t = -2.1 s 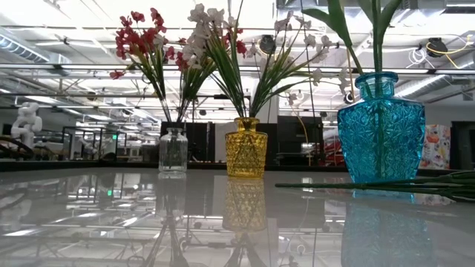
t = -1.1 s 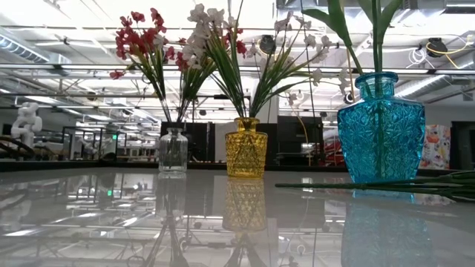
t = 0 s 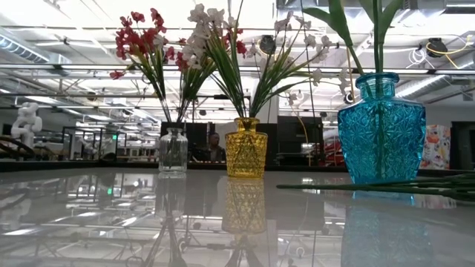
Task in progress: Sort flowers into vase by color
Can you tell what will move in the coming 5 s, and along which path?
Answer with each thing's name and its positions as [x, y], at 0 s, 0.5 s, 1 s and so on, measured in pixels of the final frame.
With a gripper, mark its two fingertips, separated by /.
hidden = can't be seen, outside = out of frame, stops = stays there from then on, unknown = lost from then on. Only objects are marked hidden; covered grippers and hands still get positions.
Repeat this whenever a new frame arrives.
white flower bunch: [417, 187] [405, 150] hidden hidden hidden hidden [456, 42] hidden hidden hidden hidden

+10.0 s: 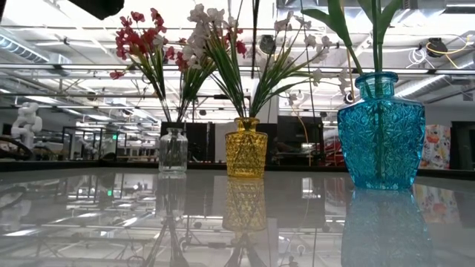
white flower bunch: [255, 30] [256, 39] [256, 48] [256, 56] [256, 58] stops
robot's left gripper: outside outside [264, 9]/[265, 8] [262, 17]/[264, 17] [257, 25]/[266, 23] outside outside outside outside outside [150, 34]/[150, 34]

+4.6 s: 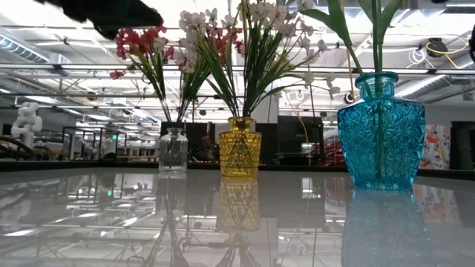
robot's left gripper: [160, 15]/[160, 14] [145, 42]/[145, 41] [140, 60]/[140, 60] [134, 62]/[134, 62] [121, 56]/[121, 56] [113, 49]/[112, 49] [110, 48]/[109, 48] [107, 49]/[107, 48] [113, 61]/[113, 61] [115, 60]/[115, 60] [114, 65]/[114, 65]
robot's right gripper: outside outside [466, 17]/[466, 17] [461, 36]/[461, 36] [465, 40]/[465, 40] [473, 15]/[473, 15] [456, 13]/[456, 13] [429, 20]/[429, 20] [404, 41]/[404, 41] [376, 63]/[376, 63] [374, 70]/[374, 70]

